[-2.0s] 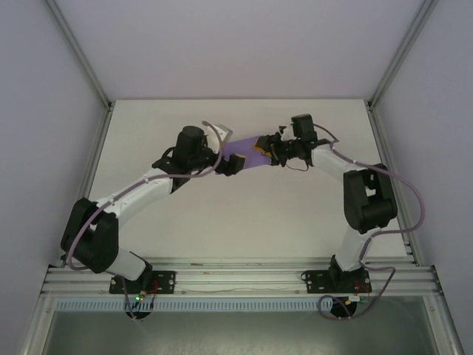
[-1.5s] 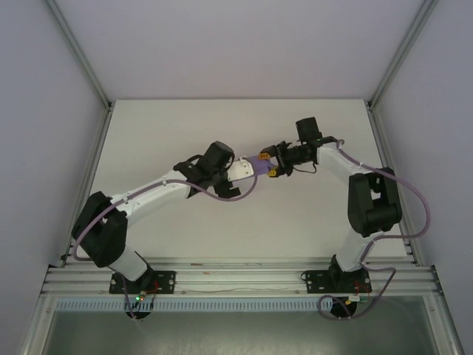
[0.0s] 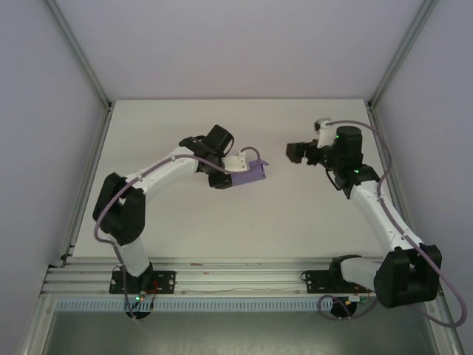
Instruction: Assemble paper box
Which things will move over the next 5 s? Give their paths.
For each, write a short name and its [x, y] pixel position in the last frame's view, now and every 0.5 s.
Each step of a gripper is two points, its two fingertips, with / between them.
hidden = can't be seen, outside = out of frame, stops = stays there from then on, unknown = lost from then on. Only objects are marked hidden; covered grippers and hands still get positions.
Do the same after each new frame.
robot's left gripper: [228, 171]/[230, 182] [227, 174]/[230, 189] [228, 175]/[230, 188] [228, 176]/[231, 187] [229, 175]/[231, 186] [231, 175]/[233, 186] [229, 170]/[234, 188] [214, 157]/[230, 178] [214, 168]/[222, 174] [220, 168]/[220, 168] [222, 169]/[222, 169]
robot's right gripper: [285, 149]/[307, 137] [268, 180]/[280, 161] [263, 169]/[270, 155] [261, 167]/[262, 163] [261, 165]/[261, 165] [263, 167]/[263, 167] [263, 165]/[263, 165] [259, 167]/[259, 167] [258, 169]/[259, 168] [259, 171]/[259, 170] [259, 173]/[259, 172]

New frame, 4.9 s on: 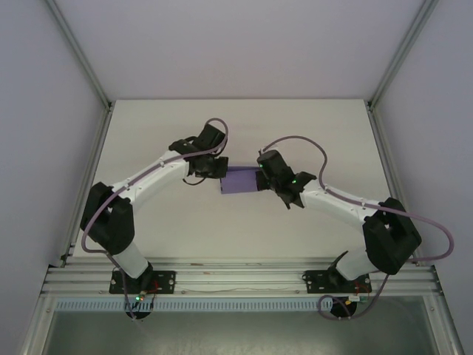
purple paper box: [241, 180] [242, 179] [244, 179] [248, 179] stops
robot's left gripper: [222, 170]/[222, 170] [223, 168]/[223, 168] [224, 172]/[224, 172] [229, 170]/[230, 170] [230, 170]/[231, 170] [226, 177]/[241, 181] [219, 167]/[235, 168] [225, 178]/[234, 177] [232, 175]/[232, 175] [219, 164]/[239, 166] [174, 153]/[200, 149]
robot's right gripper: [259, 173]/[259, 173] [259, 173]/[260, 173] [260, 174]/[261, 174] [257, 171]/[274, 166] [264, 166]/[271, 165] [265, 166]/[271, 166] [265, 167]/[271, 167] [266, 169]/[271, 169] [268, 170]/[270, 169] [261, 162]/[273, 160] [252, 181]/[256, 154]

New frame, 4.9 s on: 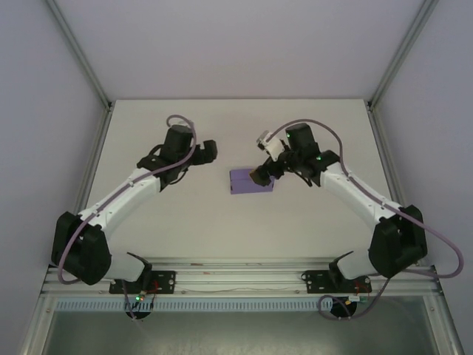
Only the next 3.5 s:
robot's left gripper: [185, 147]/[212, 145] [153, 167]/[180, 160] [149, 169]/[176, 161] [144, 172]/[171, 164] [144, 173]/[171, 165] [130, 167]/[157, 158] [125, 172]/[150, 163] [131, 165]/[157, 159]
robot's right gripper: [250, 175]/[261, 151] [255, 189]/[250, 166] [250, 184]/[247, 173] [248, 175]/[246, 162] [251, 198]/[247, 172] [283, 168]/[303, 149] [313, 173]/[338, 172] [319, 163]/[344, 165]

